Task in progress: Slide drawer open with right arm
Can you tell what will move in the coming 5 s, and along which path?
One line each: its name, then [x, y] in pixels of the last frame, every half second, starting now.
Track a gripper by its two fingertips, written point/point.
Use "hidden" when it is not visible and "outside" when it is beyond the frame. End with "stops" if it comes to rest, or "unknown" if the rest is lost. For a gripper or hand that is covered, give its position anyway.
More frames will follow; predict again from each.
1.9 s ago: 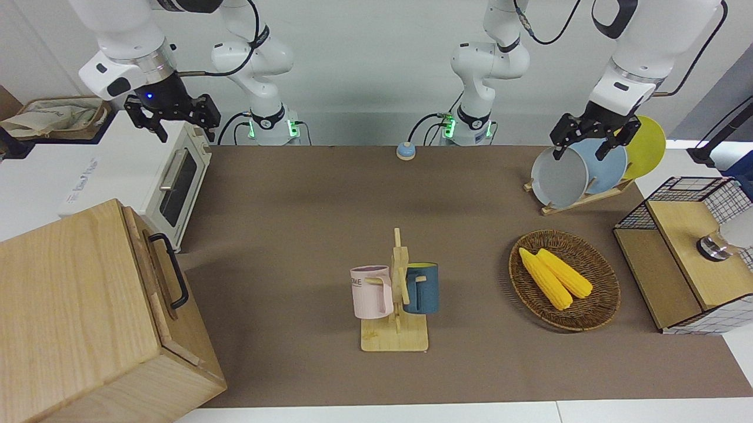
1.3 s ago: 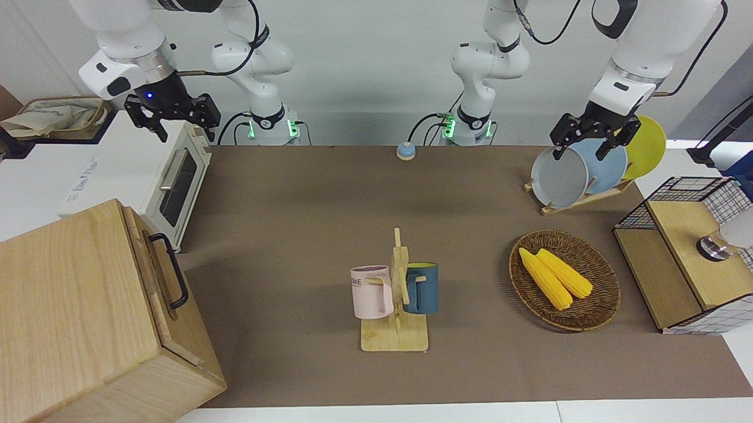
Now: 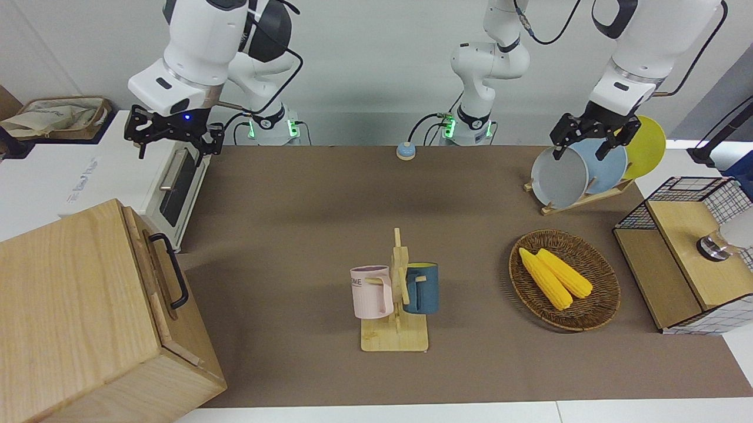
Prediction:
wooden drawer with black handle: [99, 313] [99, 313] [99, 313] [99, 313] [99, 313] [99, 313] [100, 312] [103, 311] [140, 293] [169, 280] [189, 270]
small green packet: hidden hidden hidden hidden hidden hidden hidden hidden [151, 275] [173, 264] [196, 255]
robot's right gripper: [143, 157]/[194, 165] [150, 208]/[196, 214] [166, 236]/[200, 245] [165, 250]/[192, 261] [161, 256]/[183, 268] [162, 260]/[174, 266] [166, 261]/[171, 264] [178, 255]/[182, 258] [212, 240]/[215, 243] [240, 228]/[243, 232] [259, 220]/[262, 224]

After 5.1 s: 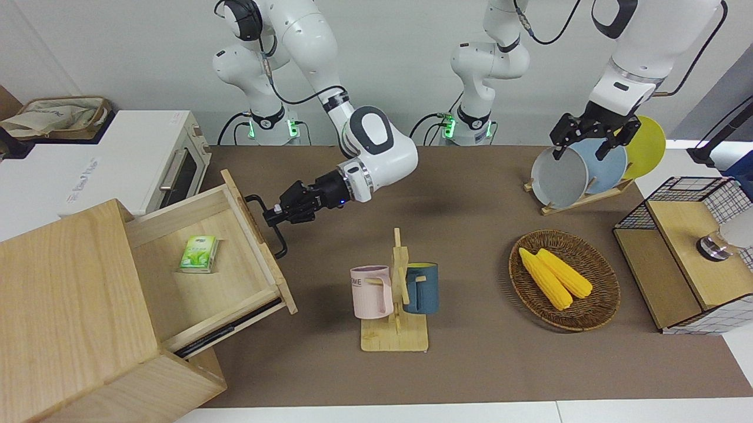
wooden drawer with black handle: [192, 269] [207, 262] [221, 255] stops
small green packet: [199, 254] [214, 247] [229, 240] stops
robot's right gripper: [262, 219]/[264, 223] [278, 211]/[280, 215] [295, 202]/[296, 206] [295, 202]/[296, 206] [296, 192]/[300, 206] [298, 183]/[308, 205] [307, 172]/[326, 193] [281, 135]/[319, 152] [209, 117]/[255, 125] [171, 133]/[213, 138] [175, 150]/[215, 156]

